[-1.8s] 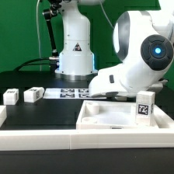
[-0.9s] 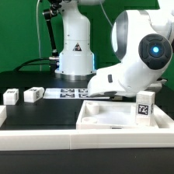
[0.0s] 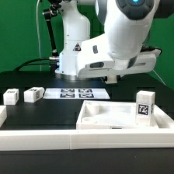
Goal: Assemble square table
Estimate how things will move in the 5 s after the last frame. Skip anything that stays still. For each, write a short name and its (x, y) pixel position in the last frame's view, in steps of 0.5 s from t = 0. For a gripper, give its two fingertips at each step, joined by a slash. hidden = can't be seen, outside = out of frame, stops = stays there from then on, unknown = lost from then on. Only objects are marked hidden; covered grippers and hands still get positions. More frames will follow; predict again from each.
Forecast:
white tagged table leg: (111, 78) (106, 74) (105, 80) (101, 78) (96, 77) (92, 77) (90, 78) (89, 80) (89, 80) (89, 81) (88, 84)
gripper: (106, 80)/(116, 79) (101, 73)/(112, 72) (99, 74)/(110, 73) (95, 66)/(106, 65) (91, 66)/(103, 66) (87, 66)/(99, 65) (81, 66)/(93, 66) (82, 65)/(95, 65) (80, 65)/(94, 66) (82, 64)/(95, 65) (81, 69)/(96, 70)

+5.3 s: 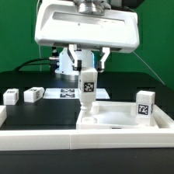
white tagged table leg: (88, 88) (88, 91) (88, 94) (89, 96) (91, 98) (92, 100) (91, 102) stops
white square tabletop: (117, 117) (117, 117) (117, 117) (117, 117) (117, 117) (117, 117) (116, 117) (113, 117) stops
white tagged table leg: (145, 109) (145, 109) (145, 109) (145, 109) (145, 109) (145, 109) (144, 108) (142, 108) stops
gripper: (81, 70)/(95, 71) (80, 73)/(94, 75) (80, 77)/(94, 79) (81, 78)/(95, 79) (84, 80)/(98, 82) (85, 84)/(99, 85) (85, 86)/(99, 87) (83, 86)/(97, 88) (79, 86)/(100, 88) (74, 85)/(105, 89) (75, 76)/(107, 80)

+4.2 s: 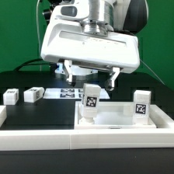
white tagged table leg: (90, 103) (90, 103) (90, 103) (90, 103) (90, 103) (90, 103) (88, 102) (89, 103) (91, 103) (94, 104) (98, 104)
white tagged table leg: (141, 108) (141, 108) (141, 108) (141, 108) (141, 108) (141, 108) (141, 108) (142, 107) (143, 106) (143, 105) (145, 104)
gripper: (76, 85)/(104, 89) (74, 81)/(106, 85) (75, 77)/(107, 81) (84, 87)/(116, 86) (78, 88)/(110, 86) (73, 91)/(105, 89) (77, 93)/(99, 92) (81, 92)/(95, 92) (81, 92)/(95, 92) (85, 93)/(98, 94) (93, 93)/(101, 95)

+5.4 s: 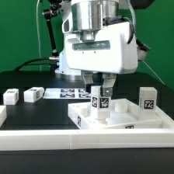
gripper: (93, 93)/(101, 95) (86, 93)/(112, 95) (83, 94)/(115, 94) (84, 96)/(117, 94) (84, 96)/(116, 94) (93, 96)/(107, 95) (91, 96)/(106, 95) (92, 95)/(105, 96) (94, 96)/(102, 97) (95, 96)/(100, 98) (90, 95)/(108, 99)

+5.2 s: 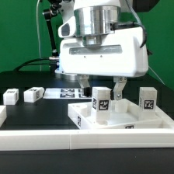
gripper: (89, 96)/(113, 99) (88, 98)/(120, 98) (86, 98)/(119, 98) (88, 99)/(114, 97) (94, 98)/(108, 98) (93, 98)/(107, 98) (93, 98)/(106, 99) (96, 98)/(104, 99) (96, 98)/(103, 100) (91, 98)/(113, 101) (86, 98)/(116, 100)

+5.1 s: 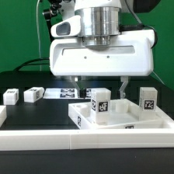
gripper: (85, 98)/(116, 99) (84, 99)/(117, 98) (85, 99)/(113, 97) (92, 98)/(106, 98) (93, 98)/(106, 99) (99, 97)/(106, 99) (101, 97)/(105, 99) (94, 96)/(110, 100) (89, 97)/(117, 99) (83, 97)/(116, 98) (83, 98)/(115, 97)

